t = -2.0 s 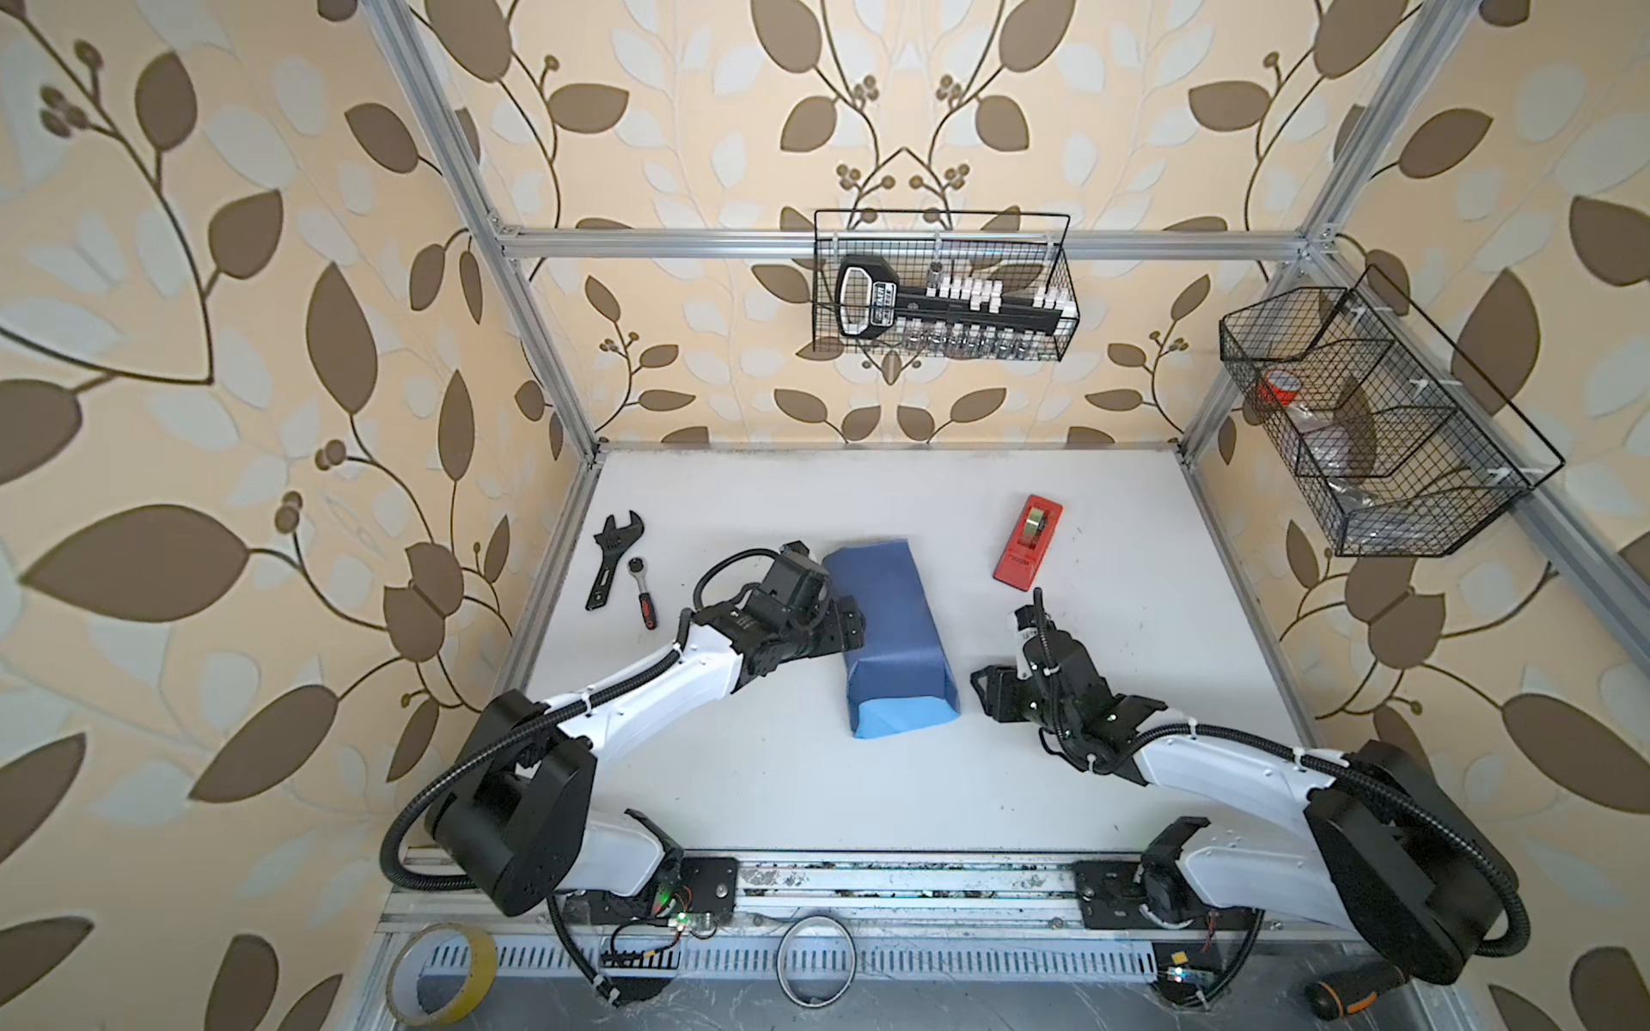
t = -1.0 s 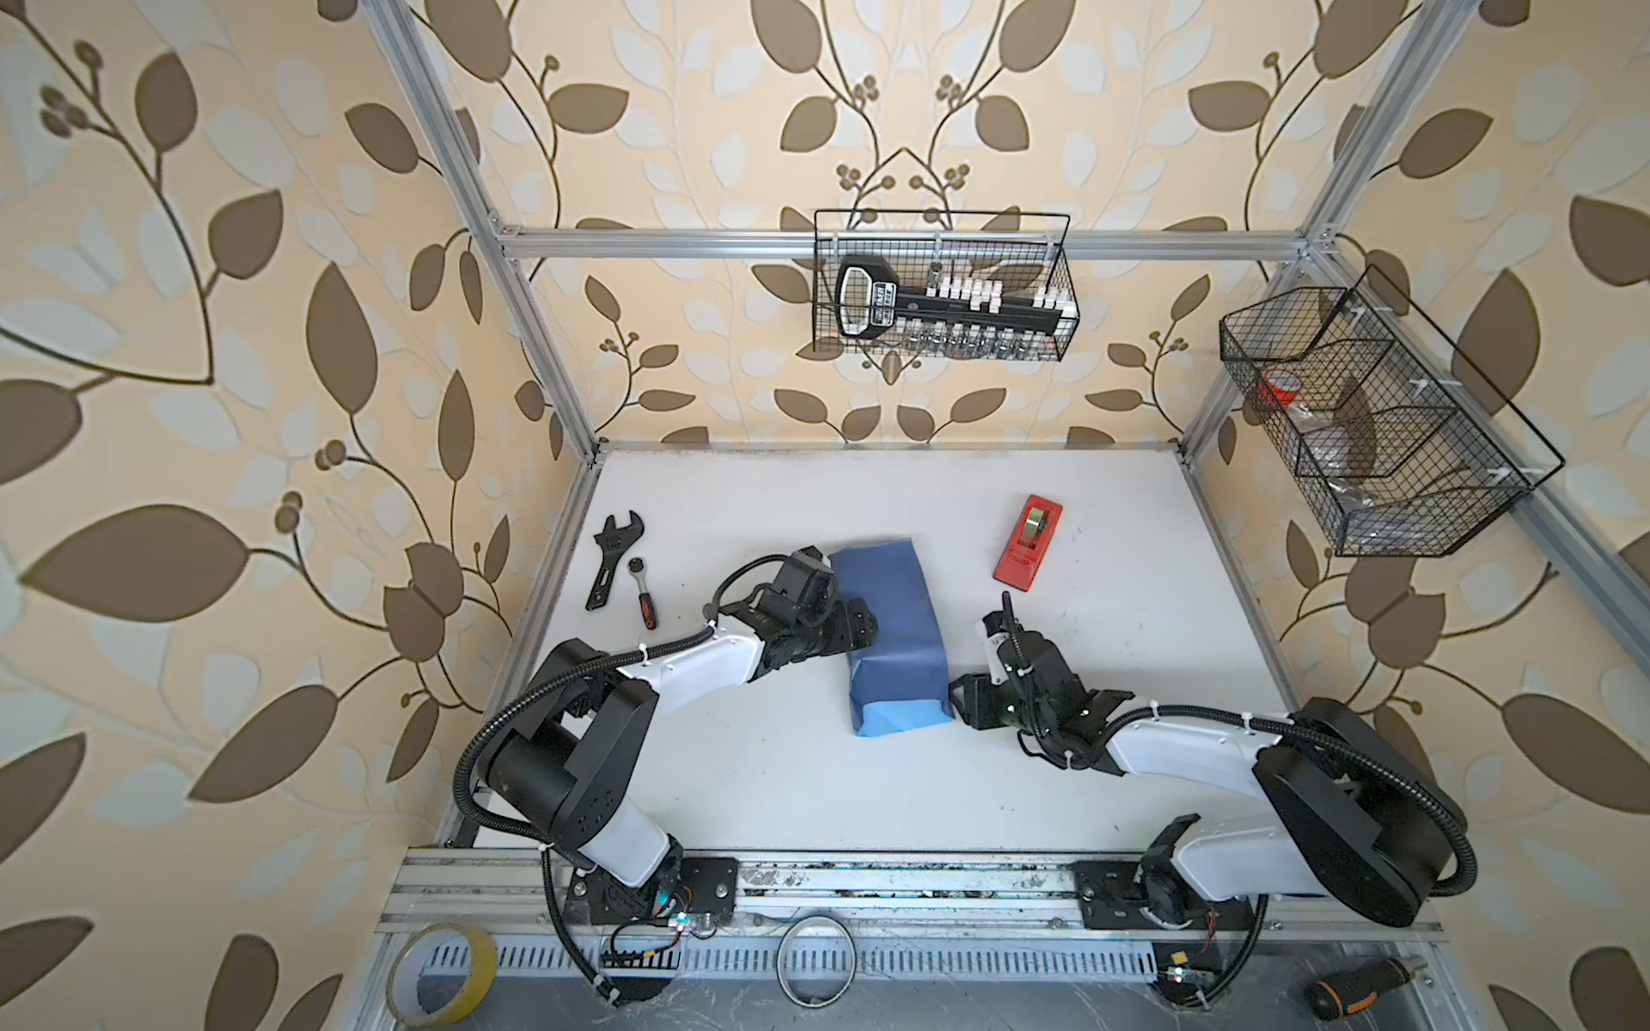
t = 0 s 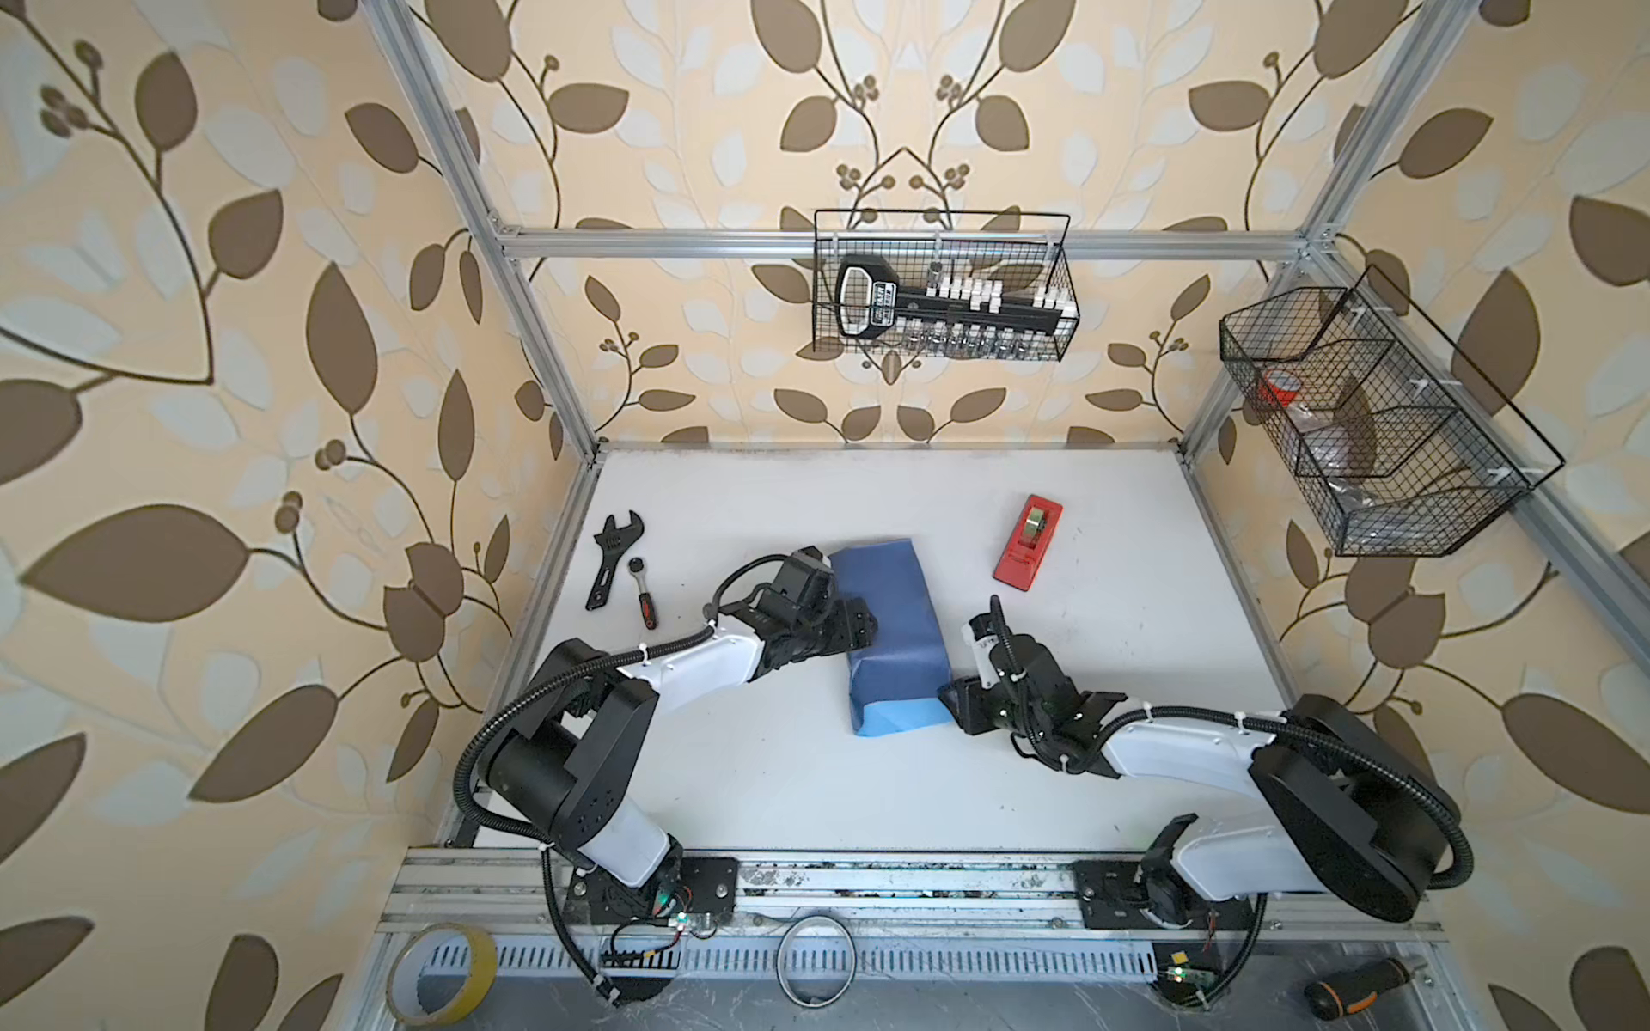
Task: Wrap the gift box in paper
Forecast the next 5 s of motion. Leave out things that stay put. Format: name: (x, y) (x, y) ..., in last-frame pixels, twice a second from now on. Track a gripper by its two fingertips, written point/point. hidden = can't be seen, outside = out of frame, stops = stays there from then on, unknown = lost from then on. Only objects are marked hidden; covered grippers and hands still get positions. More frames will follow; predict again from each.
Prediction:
right gripper: (949, 714)/(938, 691) (945, 707)/(938, 683) (942, 701)/(935, 677) (938, 700)/(929, 677) (938, 702)/(928, 679) (940, 702)/(932, 679) (936, 699)/(931, 678) (931, 701)/(925, 678) (928, 704)/(918, 680) (918, 704)/(908, 680) (910, 706)/(899, 684)

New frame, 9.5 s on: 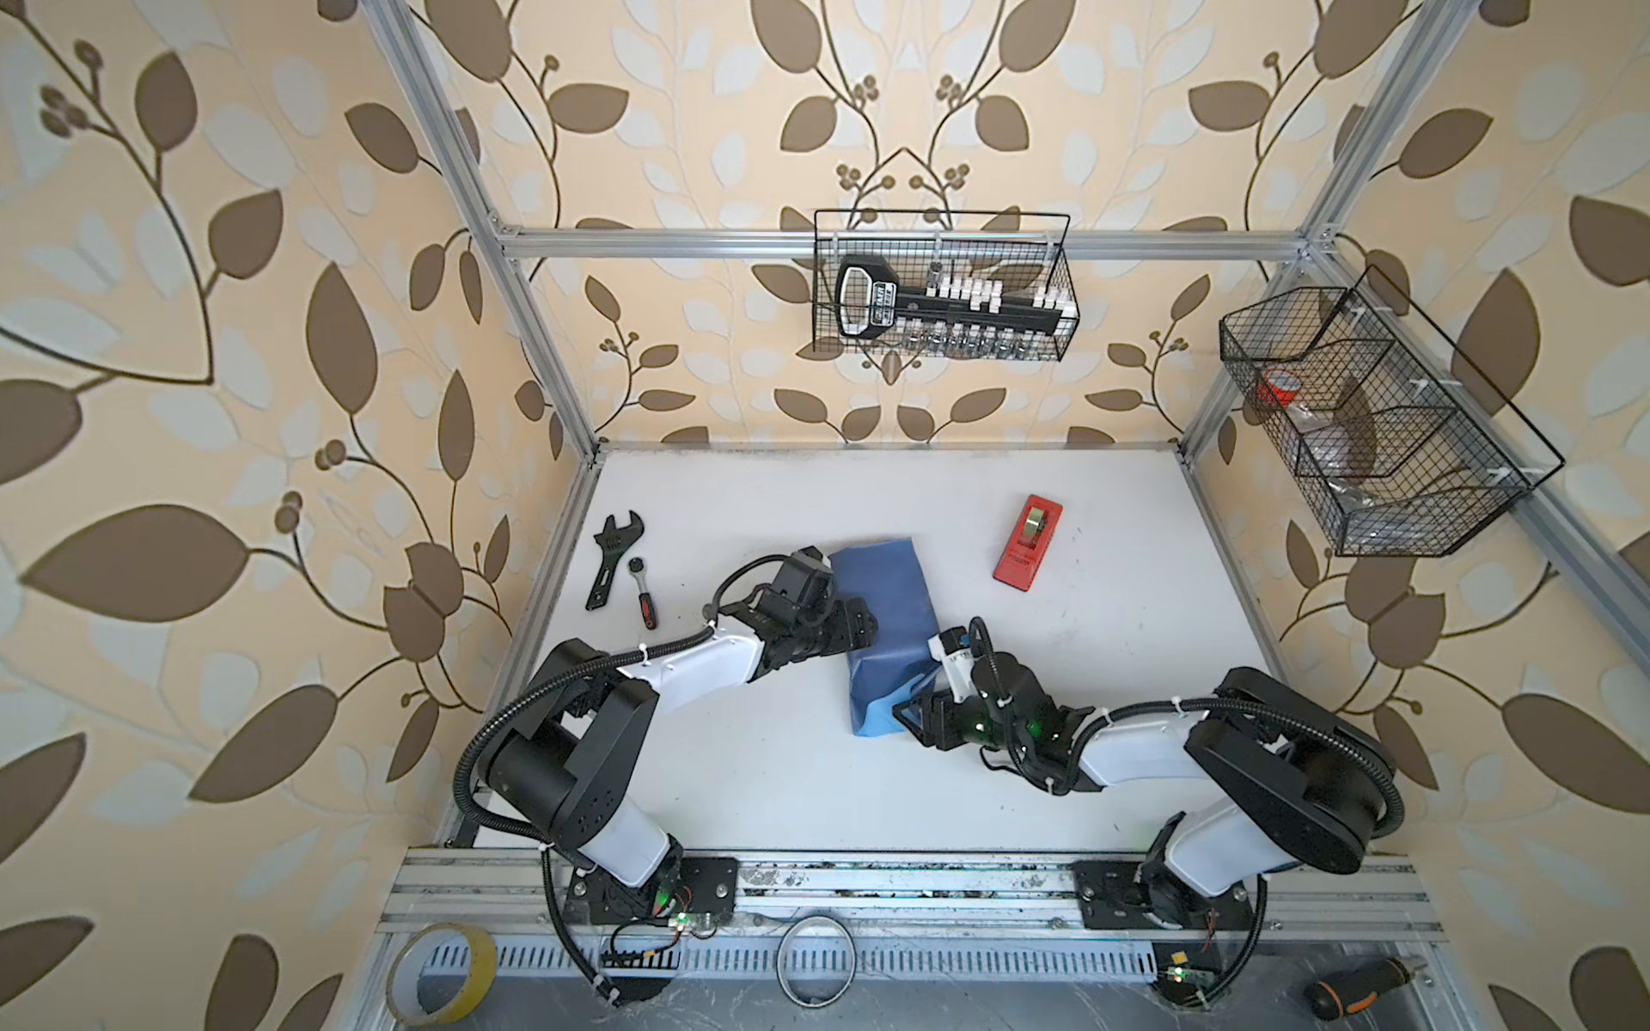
left gripper: (874, 634)/(869, 611) (874, 634)/(869, 611) (874, 634)/(869, 611) (874, 634)/(869, 611) (874, 634)/(869, 611) (874, 634)/(869, 611) (874, 634)/(869, 611) (874, 634)/(869, 611) (876, 628)/(871, 605) (887, 598)/(882, 575) (876, 619)/(871, 598)
right gripper: (905, 729)/(892, 711) (901, 719)/(889, 701) (896, 708)/(886, 690) (896, 706)/(885, 688) (898, 709)/(886, 691) (902, 706)/(891, 688) (897, 724)/(884, 708) (895, 740)/(882, 724) (905, 713)/(892, 696) (931, 642)/(920, 621) (910, 644)/(900, 626)

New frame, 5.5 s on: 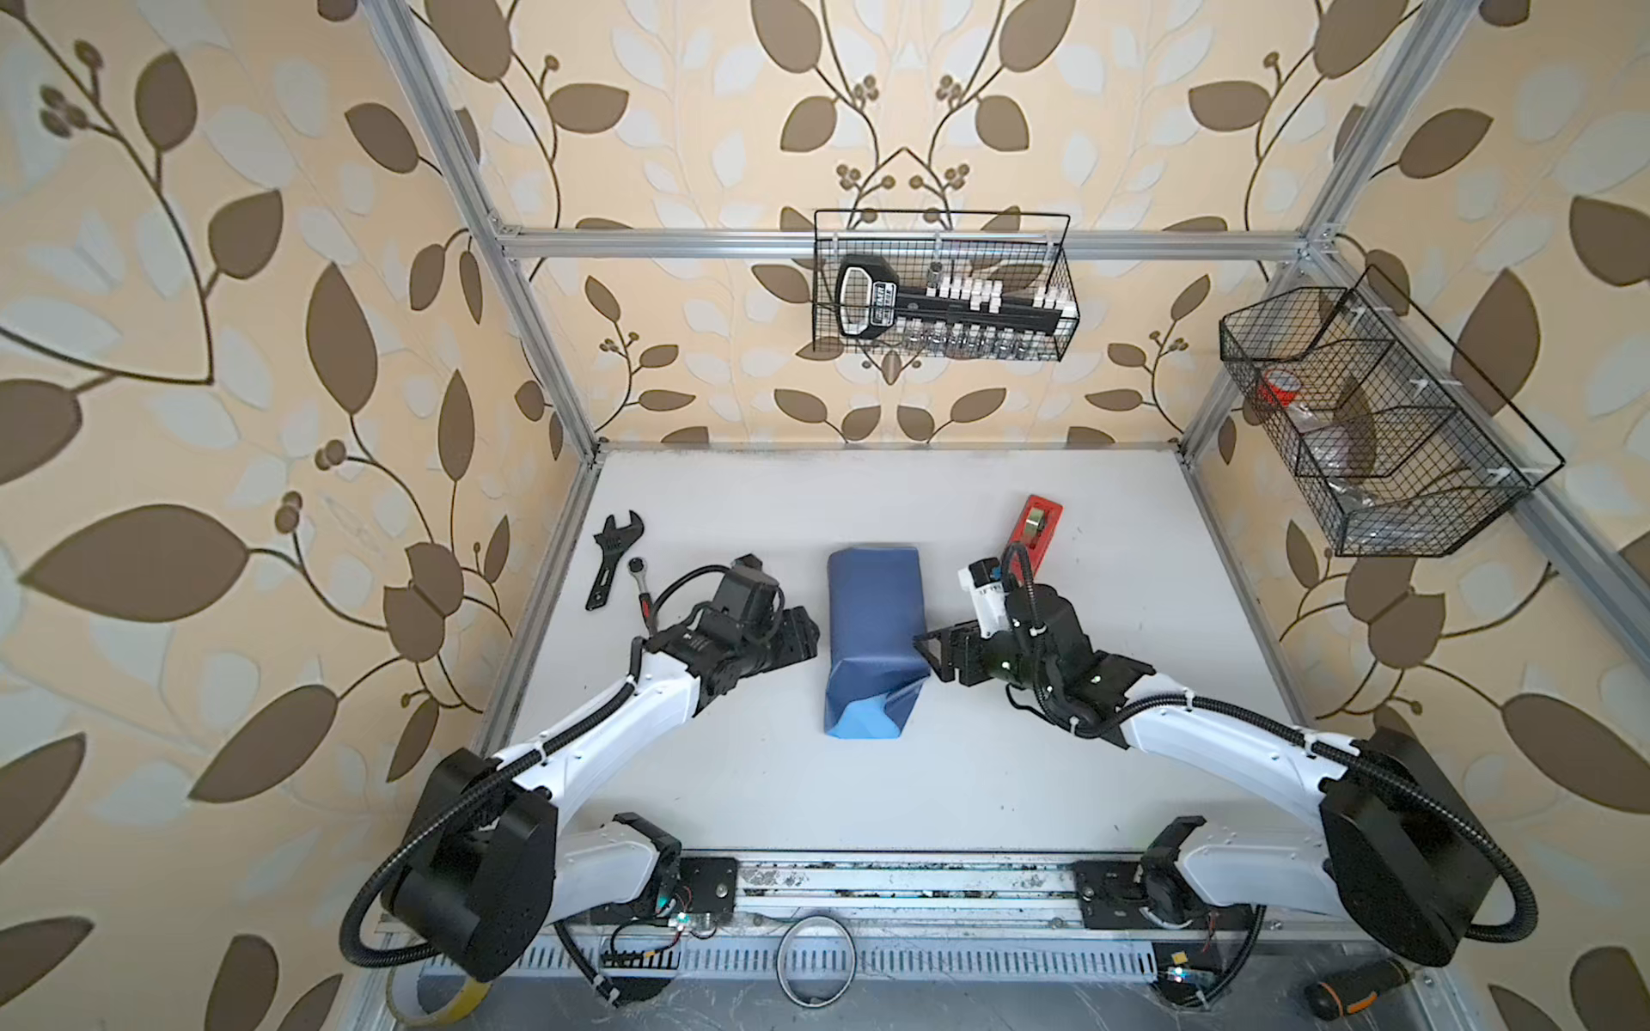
left gripper: (817, 647)/(812, 624) (824, 691)/(819, 668) (835, 709)/(830, 687) (850, 705)/(845, 684) (861, 699)/(855, 680) (864, 694)/(858, 678) (865, 699)/(861, 683) (868, 707)/(864, 690) (870, 716)/(868, 698) (875, 726)/(872, 708) (875, 733)/(872, 715)
right gripper: (925, 662)/(915, 639) (904, 661)/(891, 639) (894, 660)/(878, 639) stops

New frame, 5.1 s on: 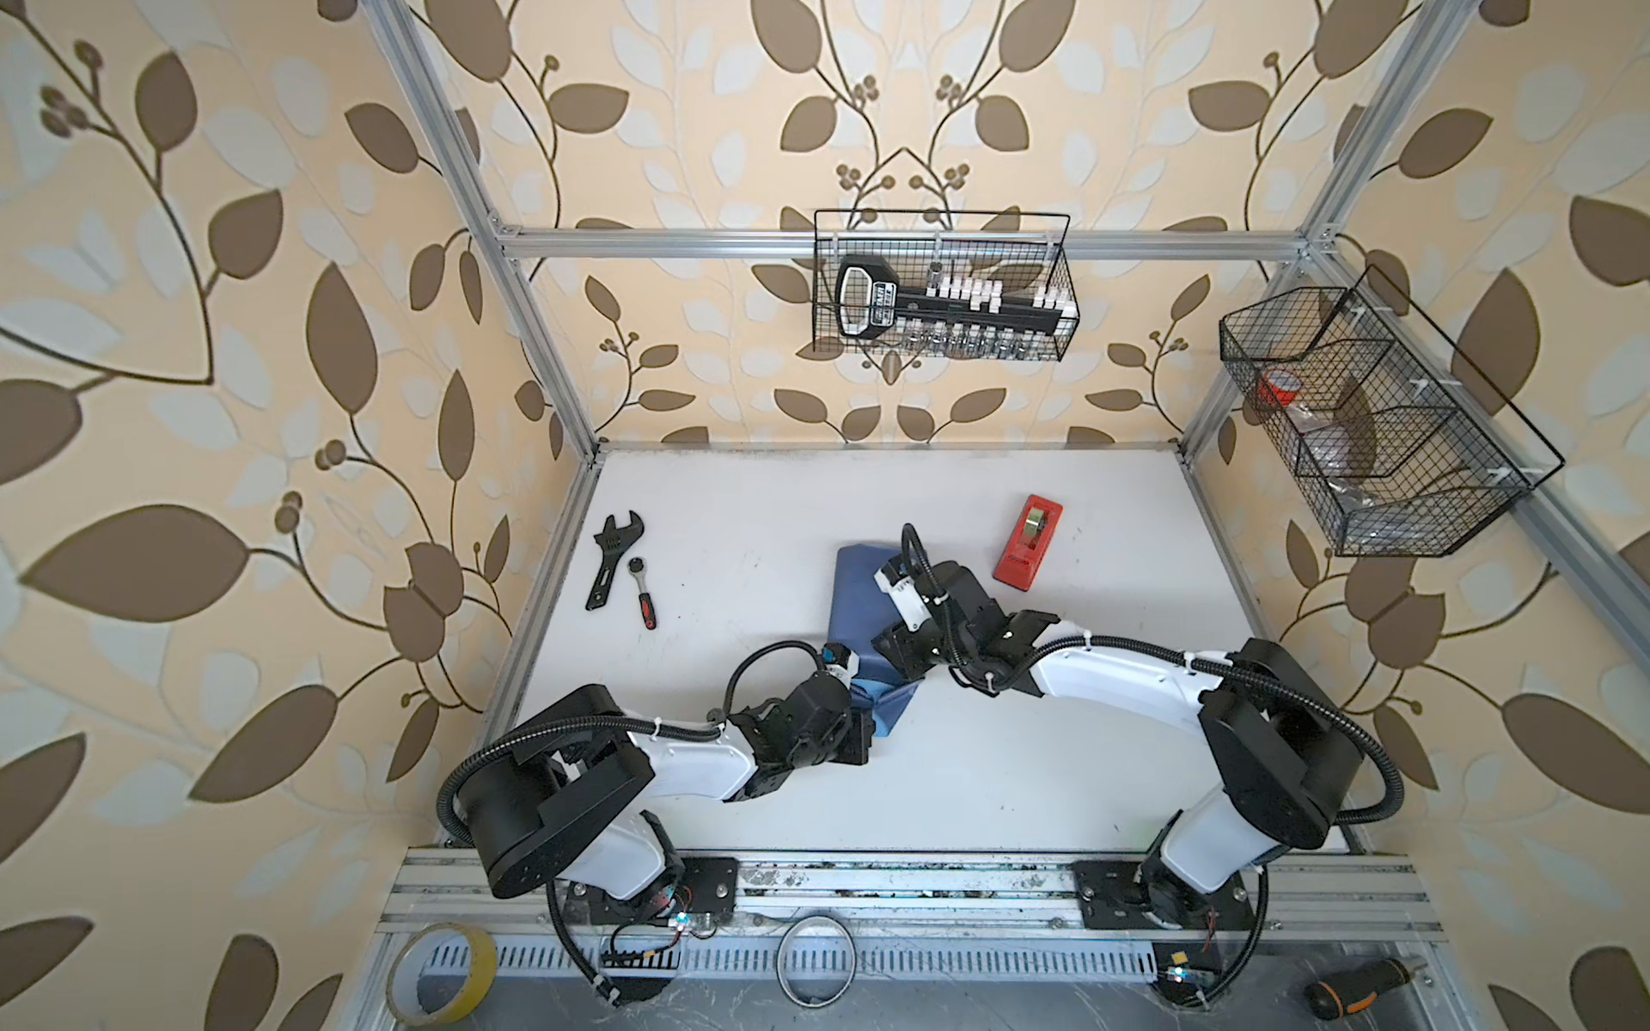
left gripper: (874, 735)/(871, 717) (865, 717)/(861, 699) (851, 702)/(846, 684) (838, 688)/(831, 668) (821, 661)/(813, 640) (845, 617)/(837, 596) (862, 626)/(856, 605) (858, 665)/(856, 640) (858, 719)/(866, 693) (871, 728)/(875, 708) (882, 725)/(884, 709)
right gripper: (890, 660)/(874, 639) (890, 660)/(874, 639) (890, 660)/(874, 639) (890, 660)/(874, 639) (887, 660)/(872, 639) (901, 647)/(889, 628) (916, 648)/(906, 629) (930, 636)/(922, 616) (954, 675)/(941, 650) (950, 719)/(937, 697) (946, 738)/(934, 720)

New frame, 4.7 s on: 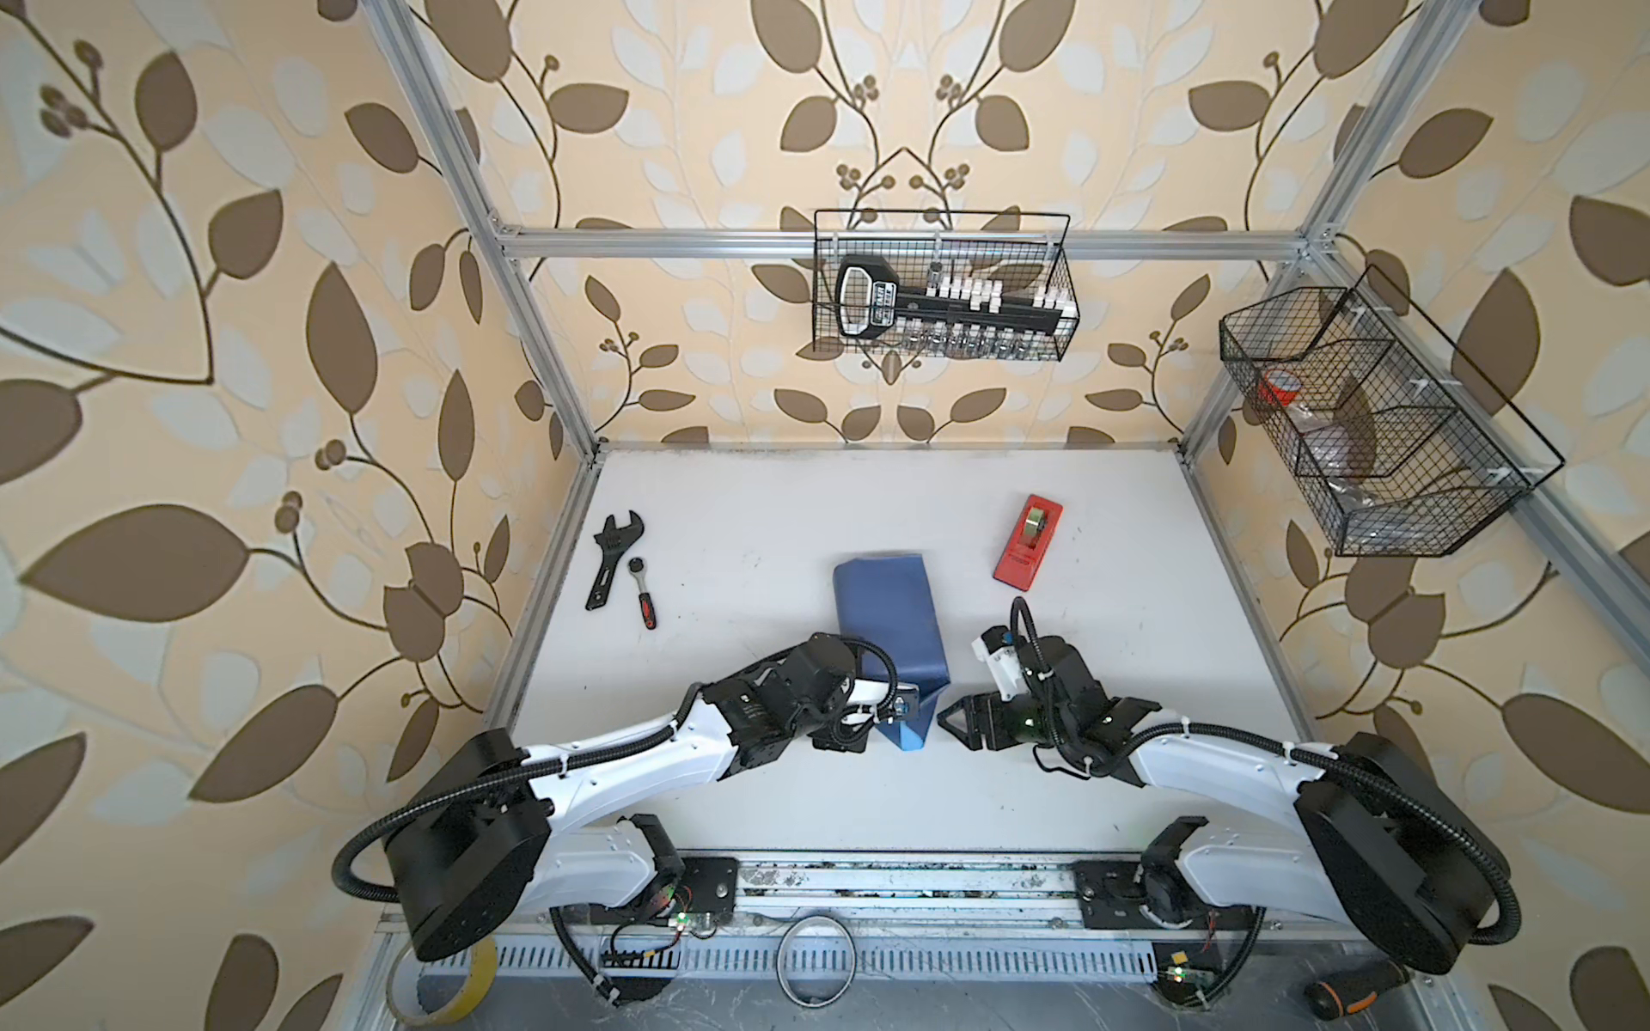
left gripper: (876, 732)/(879, 714) (886, 720)/(887, 705) (895, 709)/(895, 696) (895, 706)/(895, 693) (895, 706)/(895, 693) (894, 707)/(894, 694) (893, 708)/(893, 695) (892, 709)/(892, 696) (896, 742)/(897, 727) (907, 755)/(907, 739) (913, 750)/(913, 734)

